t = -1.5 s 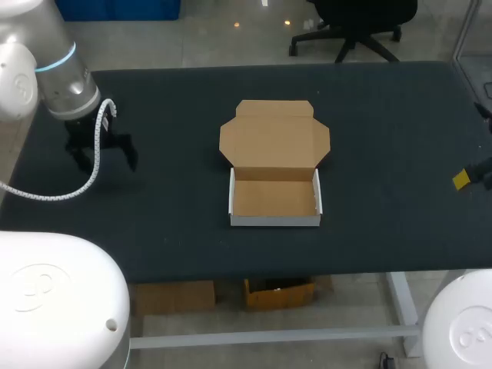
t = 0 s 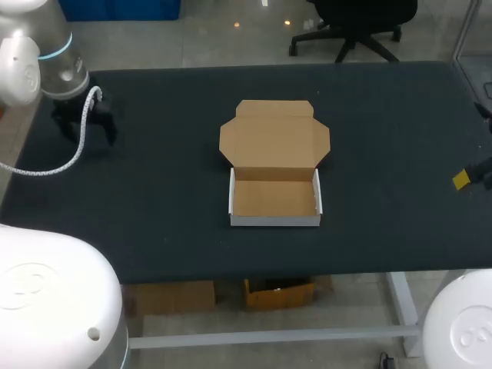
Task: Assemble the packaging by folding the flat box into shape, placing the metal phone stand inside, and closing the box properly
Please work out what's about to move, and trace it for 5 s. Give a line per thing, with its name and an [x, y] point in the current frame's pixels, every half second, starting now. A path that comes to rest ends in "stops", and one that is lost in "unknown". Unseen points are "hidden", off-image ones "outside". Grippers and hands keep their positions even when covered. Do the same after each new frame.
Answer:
robot's left gripper: [93, 137] [89, 128] [88, 126] [87, 126] [87, 126] [87, 126] [89, 125] [92, 120] [95, 119] [96, 116] [99, 114]

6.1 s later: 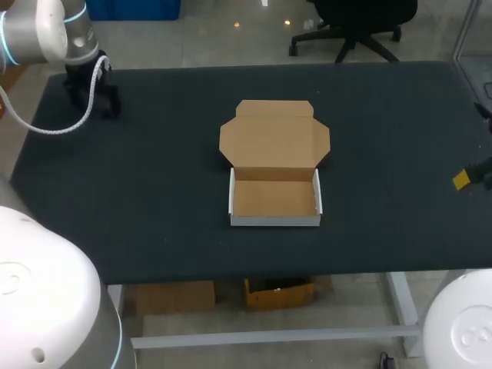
dark metal phone stand: [98, 105] [98, 105] [98, 105] [98, 105] [98, 105] [97, 105] [96, 107] [94, 111] [95, 113] stops

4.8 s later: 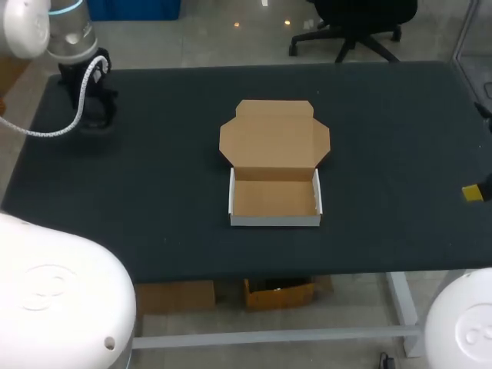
dark metal phone stand: [95, 115] [97, 117] [100, 118] [104, 121] [109, 123] [115, 126] [127, 128] [142, 131] [147, 131] [149, 132] [166, 139]
robot's left gripper: [98, 114] [100, 116] [103, 119] [107, 119] [110, 122] [117, 126] [130, 127] [147, 132] [150, 130] [152, 130] [171, 138]
robot's right gripper: [485, 183] [483, 182] [470, 177] [465, 181] [462, 180] stops

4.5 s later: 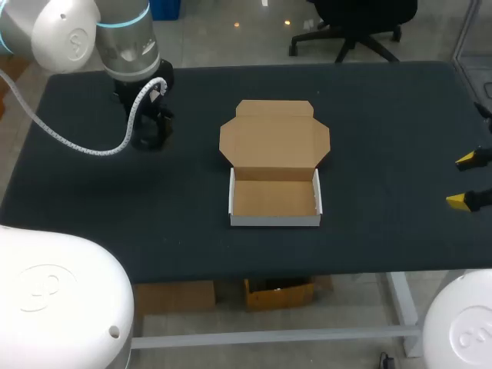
dark metal phone stand: [149, 132] [166, 139] [197, 152] [218, 158] [236, 165] [247, 170] [254, 174] [258, 175] [269, 180] [275, 187] [280, 195]
robot's left gripper: [152, 130] [171, 138] [201, 149] [219, 154] [236, 162] [252, 169] [253, 169] [255, 169] [269, 175] [276, 183] [281, 190]

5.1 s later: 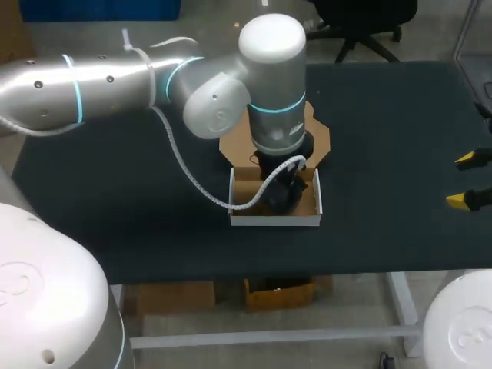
robot's left gripper: [282, 191] [278, 192] [277, 191] [278, 189] [281, 195] [282, 192] [279, 192] [278, 192] [279, 194] [279, 197] [279, 201]

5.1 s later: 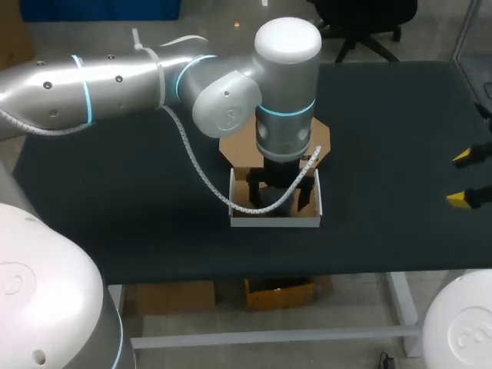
dark metal phone stand: [277, 198] [277, 198] [277, 201] [278, 205] [279, 210] stops
cardboard box with lid: [275, 163] [275, 163] [276, 165] [276, 170] [277, 175] stops
robot's left gripper: [278, 203] [279, 208] [280, 215] [286, 225] [288, 229] [287, 217] [273, 197] [252, 181] [248, 182] [248, 181] [235, 166]

